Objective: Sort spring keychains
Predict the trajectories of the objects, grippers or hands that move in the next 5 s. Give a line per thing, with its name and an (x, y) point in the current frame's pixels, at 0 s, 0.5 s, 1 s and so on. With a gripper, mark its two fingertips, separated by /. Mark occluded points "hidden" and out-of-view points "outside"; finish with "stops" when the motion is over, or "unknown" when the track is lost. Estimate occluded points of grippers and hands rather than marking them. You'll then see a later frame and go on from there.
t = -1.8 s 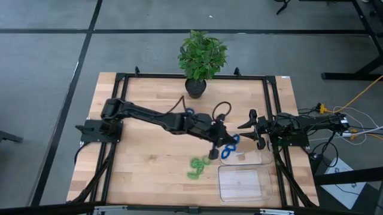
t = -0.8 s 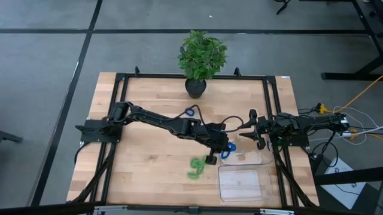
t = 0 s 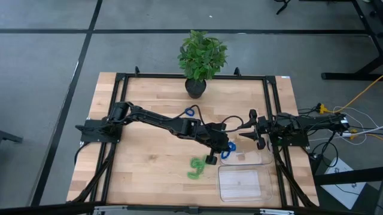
blue spring keychain: (231, 146) (234, 143) (233, 144) (231, 145) (228, 148) (226, 151) stops
robot's left gripper: (231, 149)/(230, 151) (234, 146)/(234, 148) (234, 144)/(234, 147) (234, 143)/(234, 148) (230, 145)/(230, 150) (219, 138)/(218, 144) (205, 115)/(205, 120) (200, 112)/(200, 117) (194, 116)/(193, 121) (193, 120)/(193, 124) (190, 121)/(190, 125)

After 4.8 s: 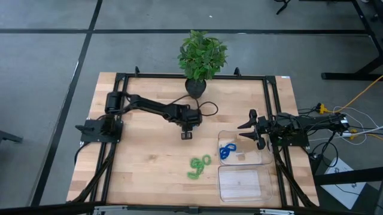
blue spring keychain: hidden hidden hidden hidden hidden hidden hidden (198, 107) (205, 106) (214, 112) (221, 120)
robot's left gripper: (190, 122)/(191, 126) (191, 127)/(191, 131) (191, 130)/(191, 132) (191, 130)/(191, 131) (193, 128)/(193, 128) (195, 121)/(195, 122) (198, 115)/(198, 116) (198, 110)/(199, 111) (207, 109)/(207, 110) (214, 116)/(214, 117) (217, 118)/(217, 120)

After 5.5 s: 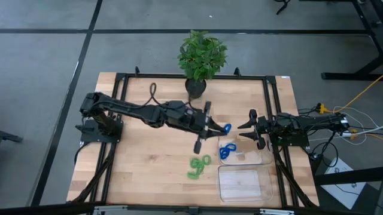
blue spring keychain: (227, 128) (234, 142) (237, 150) (234, 149) (232, 145) (231, 142) (229, 145) stops
robot's left gripper: (228, 133)/(228, 134) (238, 149)/(238, 150) (236, 155)/(236, 156) (235, 150)/(235, 151) (232, 150)/(232, 151) (231, 142)/(231, 143) (228, 143)/(227, 146) (228, 138)/(228, 144) (210, 119)/(210, 124) (192, 111)/(192, 116) (187, 108)/(186, 113)

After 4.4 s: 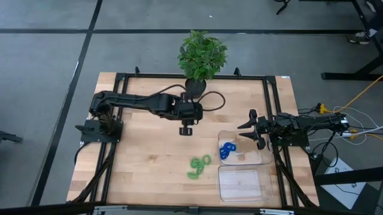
blue spring keychain: hidden hidden hidden hidden hidden hidden hidden hidden hidden (202, 111) (208, 106)
robot's left gripper: (194, 111)/(194, 117) (186, 108)/(186, 113) (190, 110)/(189, 115) (192, 111)/(191, 115) (191, 115)/(190, 119) (189, 115)/(189, 119) (188, 120)/(188, 121) (188, 128)/(188, 129) (194, 127)/(194, 128) (202, 116)/(202, 117) (210, 106)/(210, 106)

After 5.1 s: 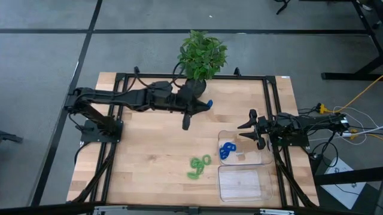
blue spring keychain: (209, 105) (217, 116) (224, 127) (235, 137) (238, 146) (235, 148) (232, 147) (232, 147) (232, 154) (232, 156) (233, 157)
robot's left gripper: (210, 107)/(210, 108) (212, 115)/(212, 115) (219, 130)/(219, 130) (238, 142)/(238, 142) (238, 150)/(238, 150) (232, 154)/(232, 154) (232, 150)/(232, 151) (232, 149)/(232, 150) (232, 148)/(232, 152) (233, 145)/(232, 151) (227, 132)/(225, 139)

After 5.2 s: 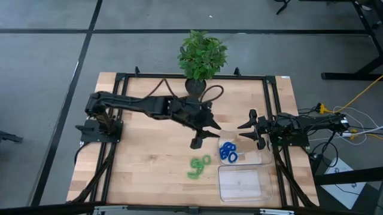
robot's left gripper: (221, 129)/(219, 136) (205, 128)/(203, 134) (198, 131)/(196, 137) (187, 139)/(185, 145) (189, 141)/(188, 146) (185, 146)/(184, 151) (193, 152)/(192, 157) (196, 158)/(195, 163) (195, 157)/(194, 161) (194, 154)/(194, 154) (199, 144)/(199, 144)

